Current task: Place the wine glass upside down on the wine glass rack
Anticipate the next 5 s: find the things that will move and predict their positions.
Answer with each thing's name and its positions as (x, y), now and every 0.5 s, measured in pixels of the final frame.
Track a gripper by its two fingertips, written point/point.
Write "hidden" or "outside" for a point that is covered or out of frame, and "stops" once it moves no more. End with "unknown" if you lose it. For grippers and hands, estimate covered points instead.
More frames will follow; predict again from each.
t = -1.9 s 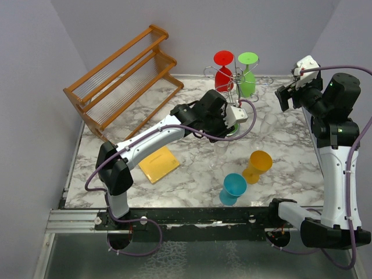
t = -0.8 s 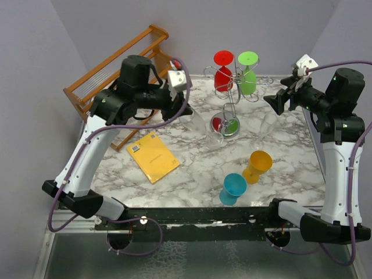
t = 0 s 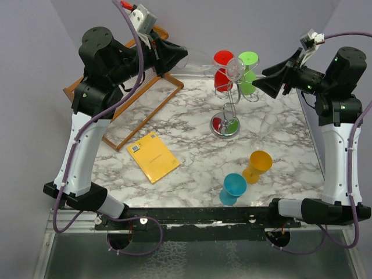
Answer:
clear wine glass: (205, 62) (207, 58) (206, 56) (206, 56) (207, 57) (219, 57) (261, 36) (299, 53) (297, 78) (286, 92) (278, 97)
robot's left gripper: (185, 49)/(187, 50) (190, 46)/(191, 46) (189, 43)/(191, 44) (189, 44)/(190, 45) (190, 45)/(191, 46) (189, 48)/(193, 51) (164, 48)/(181, 64) (156, 55)/(177, 72) (157, 60)/(176, 75) stops
robot's right gripper: (253, 81)/(261, 72) (237, 72)/(244, 67) (238, 66)/(241, 65) (239, 64)/(240, 63) (237, 64)/(238, 63) (240, 62)/(241, 62) (286, 42)/(287, 42) (350, 38)/(352, 38) (333, 61)/(334, 60) (315, 68)/(316, 67) (295, 68)/(296, 67)

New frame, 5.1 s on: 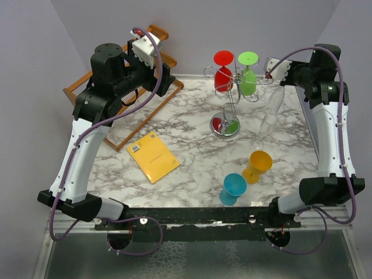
clear wine glass: (276, 98) (259, 98) (251, 101) (253, 105) (259, 107) (260, 106) (260, 105) (256, 105) stops
robot's right gripper: (291, 68)/(292, 67) (272, 69)/(272, 68) (261, 69)/(261, 68) (263, 73)/(263, 72) (269, 77)/(270, 76) (272, 78)/(273, 76) (273, 76)/(273, 74) (269, 76)/(269, 74) (264, 76)/(264, 74) (260, 78)/(260, 74) (257, 79)/(258, 74)

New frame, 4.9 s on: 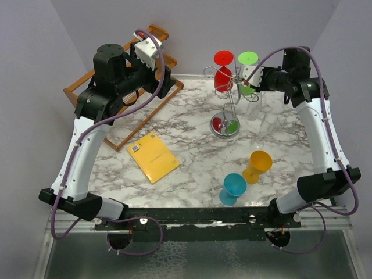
robot's left gripper: (157, 65)/(175, 80) (157, 68)/(176, 84) (159, 74)/(179, 88) (163, 86)/(180, 100) stops
robot's right gripper: (257, 79)/(258, 74) (250, 78)/(253, 70) (261, 81)/(268, 71) (285, 114)/(300, 106) (280, 119)/(292, 118) (275, 111)/(284, 110) (274, 113)/(280, 112) (274, 113)/(279, 112) (275, 114)/(280, 113) (275, 117)/(280, 116) (276, 117)/(278, 116)

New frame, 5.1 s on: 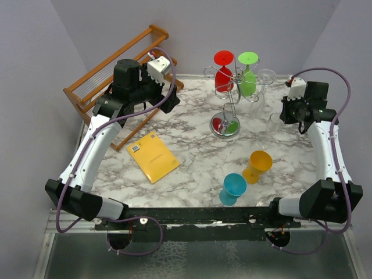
clear wine glass: (270, 128) (285, 92) (303, 46) (283, 33) (236, 47) (223, 58) (222, 60) (221, 60) (217, 63) (200, 64) (183, 65)
robot's left gripper: (163, 86)/(180, 100) (162, 86)/(179, 100) (156, 82)/(175, 94) (158, 71)/(177, 80) (176, 62)/(190, 66) (183, 65)/(191, 67) (185, 69)/(192, 69) (189, 72)/(191, 73) (189, 72)/(189, 72) (159, 64)/(160, 64) (136, 54)/(137, 54)
robot's right gripper: (281, 116)/(282, 116) (305, 88)/(307, 87) (326, 33)/(328, 32) (299, 21)/(300, 20) (258, 34)/(259, 34) (244, 44)/(245, 44) (242, 46)/(243, 46) (242, 46)/(243, 46) (240, 52)/(241, 51) (240, 57)/(249, 47) (248, 58)/(259, 48)

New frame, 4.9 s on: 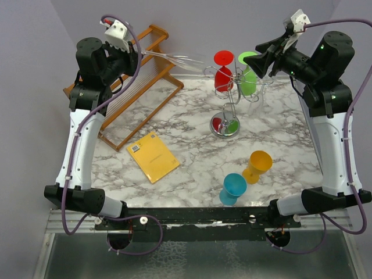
clear wine glass: (182, 60) (186, 86) (191, 100) (200, 103) (215, 95) (215, 92) (213, 90) (212, 91) (211, 93) (214, 98) (210, 98)
robot's left gripper: (140, 54)/(141, 54) (153, 59)/(154, 59) (182, 68)/(182, 69) (204, 74)/(204, 75) (214, 69)/(214, 70) (215, 64)/(215, 65) (209, 63)/(209, 64) (206, 66)/(206, 67) (203, 69)/(203, 70) (206, 73)/(206, 74) (207, 74)/(207, 77)
robot's right gripper: (245, 57)/(255, 47) (255, 61)/(267, 50) (261, 72)/(274, 62) (261, 76)/(273, 65) (262, 77)/(274, 66) (263, 76)/(275, 66) (263, 78)/(275, 67) (263, 79)/(275, 68) stops

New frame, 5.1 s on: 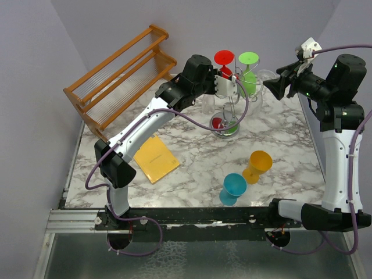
orange plastic goblet: (257, 166) (257, 166) (257, 166) (257, 166) (257, 166) (261, 165) (279, 130) (300, 66) (265, 61) (253, 69) (252, 72)
robot's left gripper: (208, 74)/(208, 78) (206, 73)/(207, 81) (191, 79)/(196, 99) (176, 102)/(182, 126) (174, 103)/(180, 128) (176, 105)/(182, 129) (183, 104)/(191, 128) (183, 86)/(198, 105) (190, 71)/(208, 84) (208, 70)/(221, 76) (217, 70)/(221, 72)
robot's right gripper: (264, 81)/(276, 70) (266, 81)/(278, 70) (266, 107)/(280, 97) (264, 146)/(275, 135) (263, 159)/(270, 151) (266, 156)/(267, 155) (303, 113)/(304, 112) (316, 58)/(318, 57) (279, 53)/(280, 52) (269, 60)/(270, 59) (267, 62)/(268, 61)

